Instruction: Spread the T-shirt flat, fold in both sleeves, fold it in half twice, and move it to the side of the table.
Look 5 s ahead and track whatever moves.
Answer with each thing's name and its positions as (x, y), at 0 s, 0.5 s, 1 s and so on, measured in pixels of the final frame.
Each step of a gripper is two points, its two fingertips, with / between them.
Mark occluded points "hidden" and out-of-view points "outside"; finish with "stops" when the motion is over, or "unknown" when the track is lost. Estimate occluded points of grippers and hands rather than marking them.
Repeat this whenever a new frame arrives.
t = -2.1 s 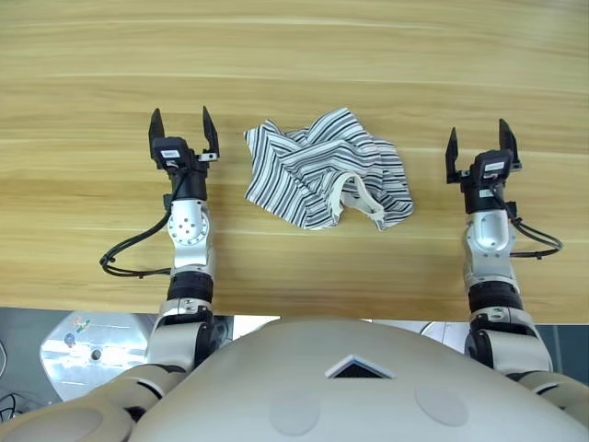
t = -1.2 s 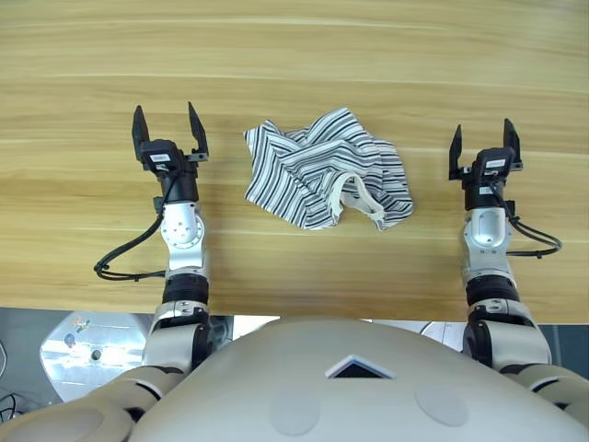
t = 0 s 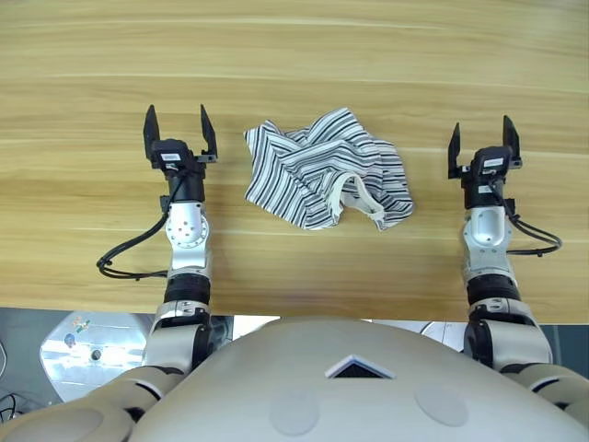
left gripper: (152, 104)/(202, 104) (212, 123)/(264, 150) (233, 134)/(278, 169) (237, 134)/(282, 171) (251, 152)/(286, 191) (297, 209)/(298, 244) (303, 186)/(304, 221) (288, 177)/(292, 209) (289, 185)/(292, 204) (289, 184)/(289, 191) (278, 193)/(278, 197)
right gripper: (457, 122)/(505, 115) (453, 187)/(498, 158) (403, 218)/(421, 188) (398, 218)/(404, 195) (401, 211)/(400, 205) (399, 209)/(398, 203) (396, 207)/(395, 201) stops

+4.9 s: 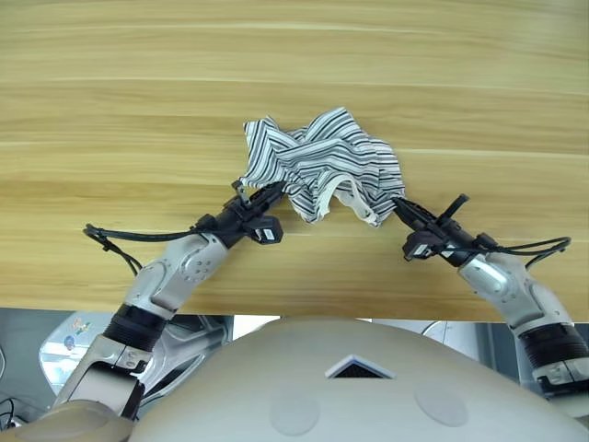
black and white striped T-shirt: (324, 165) (318, 187) (319, 190) hidden (309, 176) (309, 178) (309, 179) (308, 177) (304, 171) (299, 163) (299, 163)
left gripper: (285, 182)/(285, 187) (249, 234)/(249, 239) (206, 197)/(208, 202) outside (237, 262)/(237, 268) (205, 247)/(215, 257) (188, 189)/(214, 207) (208, 117)/(243, 140) (227, 113)/(259, 143) (234, 88)/(260, 122) (192, 81)/(224, 116)
right gripper: (393, 203)/(392, 197) (403, 216)/(402, 212) (441, 196)/(441, 192) outside (410, 242)/(408, 237) (420, 253)/(422, 244) (428, 232)/(439, 215) (389, 199)/(404, 180) (370, 195)/(385, 177) (363, 191)/(378, 174) (359, 191)/(374, 175)

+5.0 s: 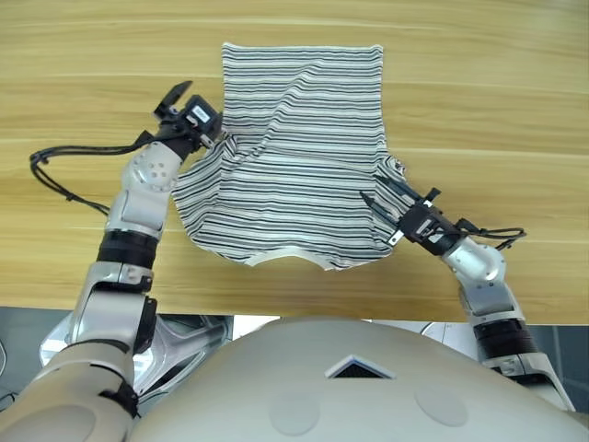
left gripper: (192, 81)/(224, 116) (212, 77)/(241, 108) (207, 57)/(234, 90) (182, 77)/(211, 109) (147, 184)/(169, 210) (153, 184)/(168, 210) (170, 161)/(175, 191) (175, 168)/(177, 190) (178, 179)/(179, 185) (173, 171)/(174, 177) (198, 152)/(200, 157)
right gripper: (359, 191)/(374, 175) (356, 191)/(370, 173) (348, 194)/(361, 176) (364, 180)/(379, 163) (419, 134)/(442, 119) (428, 135)/(451, 120) (427, 141)/(450, 128) (425, 142)/(448, 128) stops

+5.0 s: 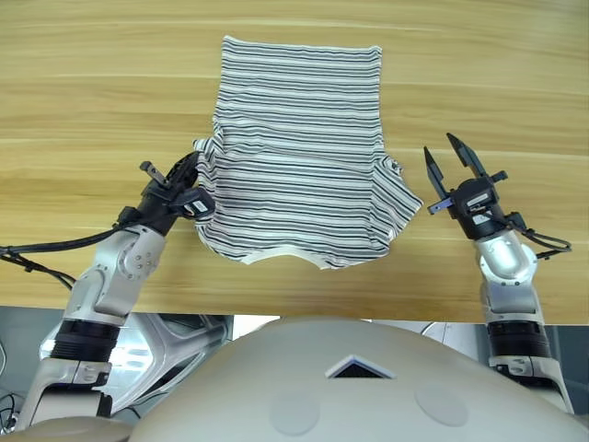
left gripper: (198, 152)/(200, 157) (229, 196)/(229, 201) (216, 167)/(231, 189) (194, 89)/(234, 114) (169, 73)/(202, 71) (178, 68)/(215, 69) (183, 66)/(221, 68) (184, 69)/(222, 71) (184, 73)/(222, 75) (183, 73)/(220, 75) (188, 77)/(224, 80)
right gripper: (425, 146)/(447, 133) (423, 144)/(446, 131) (431, 151)/(452, 137) (452, 196)/(466, 183) (426, 216)/(435, 203) (428, 216)/(437, 203) (412, 213)/(419, 197) (409, 201)/(413, 189) (411, 187)/(410, 180) (387, 207)/(385, 201) (354, 210)/(352, 204)

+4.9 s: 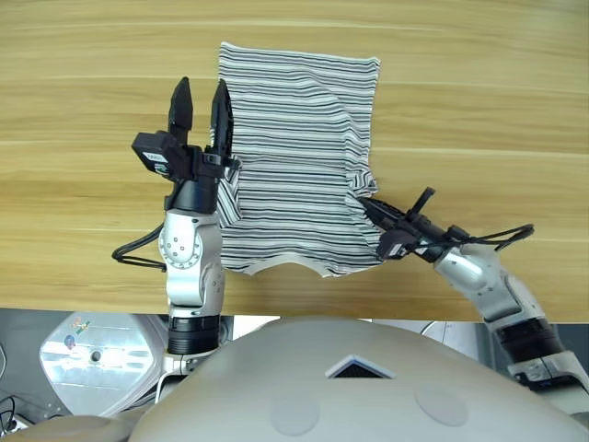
black and white striped T-shirt: (294, 164) (290, 165) (288, 159) (289, 174) (287, 178) (286, 181) (289, 182) (291, 184) (295, 185) stops
left gripper: (186, 76)/(222, 78) (197, 81)/(234, 86) (228, 107)/(260, 119) (292, 203)/(297, 227) (286, 208)/(292, 231) (285, 211)/(290, 234) (290, 212)/(295, 235) (296, 214)/(300, 237) (298, 215)/(302, 238) (298, 215)/(303, 239) (294, 192)/(306, 216)
right gripper: (361, 203)/(358, 198) (327, 237)/(327, 227) (320, 231)/(333, 203) (381, 107)/(414, 72) (370, 109)/(393, 79) (363, 110)/(381, 84) (362, 110)/(380, 84) (360, 110)/(378, 84) (368, 85)/(394, 56) (378, 53)/(413, 22) (391, 178)/(413, 151)

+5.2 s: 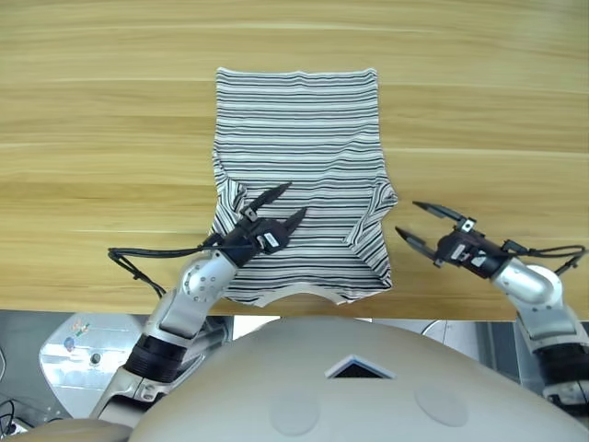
left gripper: (292, 182)/(307, 207) (315, 213)/(324, 237) (326, 217)/(331, 242) (329, 220)/(334, 245) (330, 224)/(335, 248) (322, 225)/(328, 250) (323, 226)/(329, 250) (326, 229)/(331, 253) (325, 203)/(335, 231) (208, 173)/(225, 198) (225, 266)/(232, 289)
right gripper: (396, 227)/(412, 203) (373, 208)/(387, 181) (370, 192)/(382, 161) (331, 195)/(341, 168) (387, 200)/(412, 166) (390, 207)/(409, 181) (362, 207)/(376, 180) (352, 192)/(359, 160) (337, 190)/(349, 163) (386, 207)/(404, 179) (410, 243)/(419, 220)

